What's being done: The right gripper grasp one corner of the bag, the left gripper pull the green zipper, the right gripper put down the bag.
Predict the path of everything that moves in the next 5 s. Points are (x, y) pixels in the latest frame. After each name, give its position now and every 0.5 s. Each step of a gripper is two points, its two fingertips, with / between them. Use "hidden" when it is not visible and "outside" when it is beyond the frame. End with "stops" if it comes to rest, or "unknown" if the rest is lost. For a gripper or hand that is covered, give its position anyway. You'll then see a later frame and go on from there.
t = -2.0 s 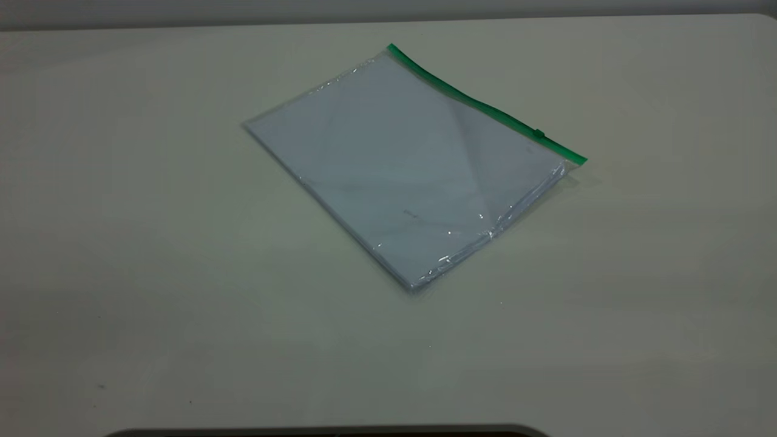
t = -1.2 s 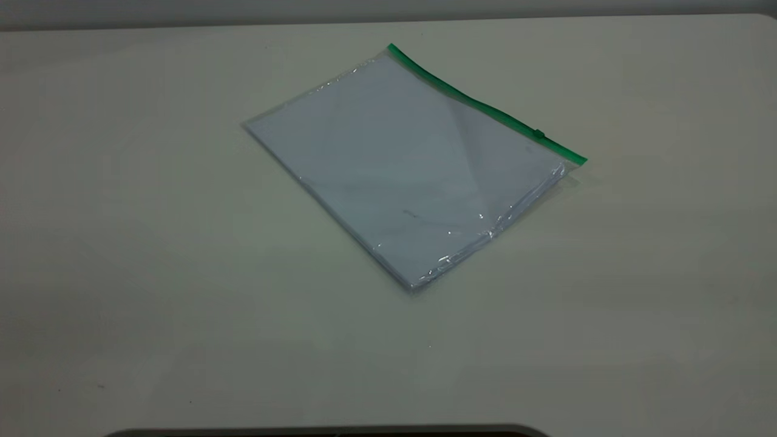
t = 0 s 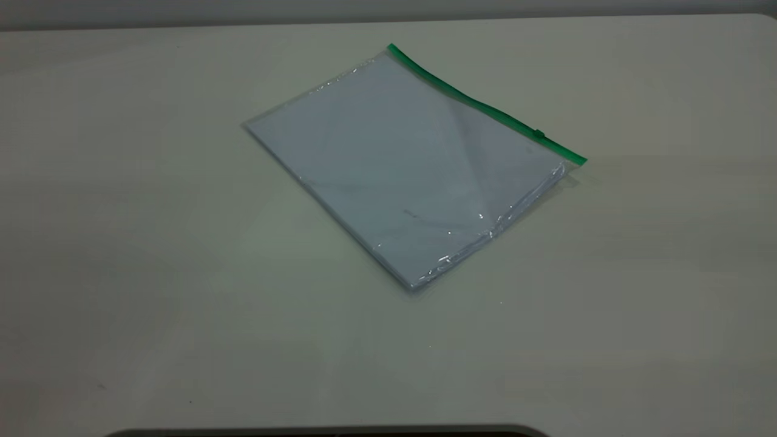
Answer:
clear document bag with green zipper: (409, 161) (409, 161) (409, 161) (409, 161) (399, 158) (396, 154) (393, 155) (389, 158) (361, 218) (343, 170) (331, 180)
green zipper slider: (538, 134) (538, 134) (538, 134) (538, 133) (532, 123) (528, 116) (521, 112) (513, 109) (466, 123) (396, 32) (378, 38)
robot's left gripper: outside outside outside outside outside outside outside outside outside outside (343, 22)/(359, 26)
robot's right gripper: outside (750, 57)/outside (584, 120)/(619, 131) (541, 177)/(569, 187) (513, 168)/(536, 180) (538, 145)/(557, 153) (523, 131)/(539, 138) (502, 140)/(504, 141) (474, 165)/(474, 165) (410, 65)/(411, 65) (397, 70)/(398, 70)

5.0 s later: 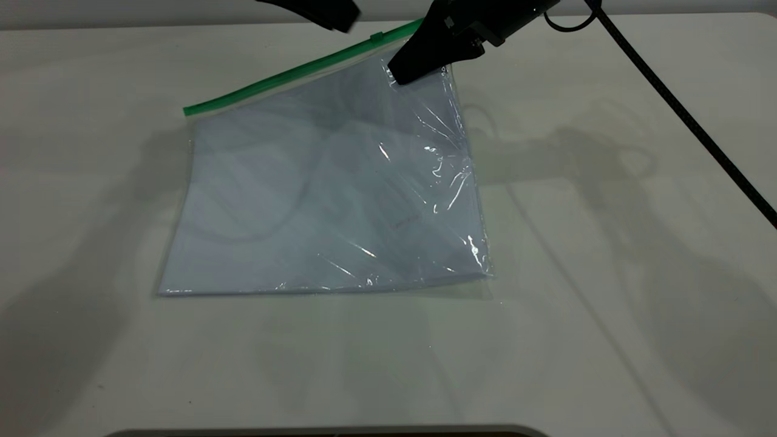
clear document bag with green zipper: (331, 180) (331, 180) (332, 180) (332, 180) (350, 170) (362, 160) (361, 149) (360, 140) (359, 137) (378, 134) (391, 144)
green zipper slider: (378, 38) (378, 38) (378, 41) (379, 44) (390, 36) (367, 36) (308, 45) (248, 65) (197, 85) (213, 97) (243, 101)
robot's left gripper: (343, 22)/(359, 26) (382, 34)/(396, 40) (387, 35)/(396, 39) (386, 41)/(391, 44) (398, 38)/(400, 39) (374, 37)/(376, 39) (306, 48)/(308, 49) (245, 67)/(247, 68) (190, 86)/(192, 88) (174, 87)/(179, 89) outside
robot's right gripper: (397, 70)/(398, 70) (397, 70)/(398, 70) (396, 71)/(397, 71) (396, 72)/(397, 71) (414, 58)/(415, 58) (427, 40)/(428, 40) (419, 22)/(420, 22) (421, 4)/(422, 4) (422, 2)/(423, 2) (425, 2)/(426, 2) (460, 51)/(465, 51)

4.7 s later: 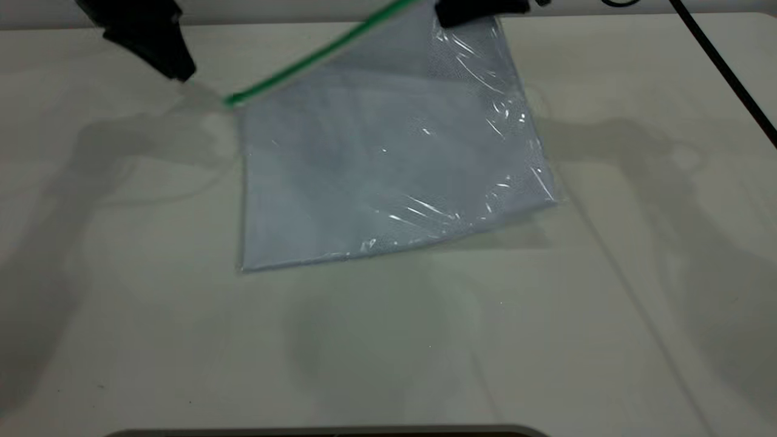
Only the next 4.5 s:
clear document bag with green zipper: (390, 134) (392, 150) (394, 167) (395, 174) stops
green zipper slider: (236, 98) (247, 102) (258, 105) stops
robot's left gripper: (180, 72)/(190, 75) outside outside outside outside outside outside outside outside outside
robot's right gripper: (441, 12)/(442, 11) (477, 67)/(496, 63) outside outside outside outside outside outside outside outside

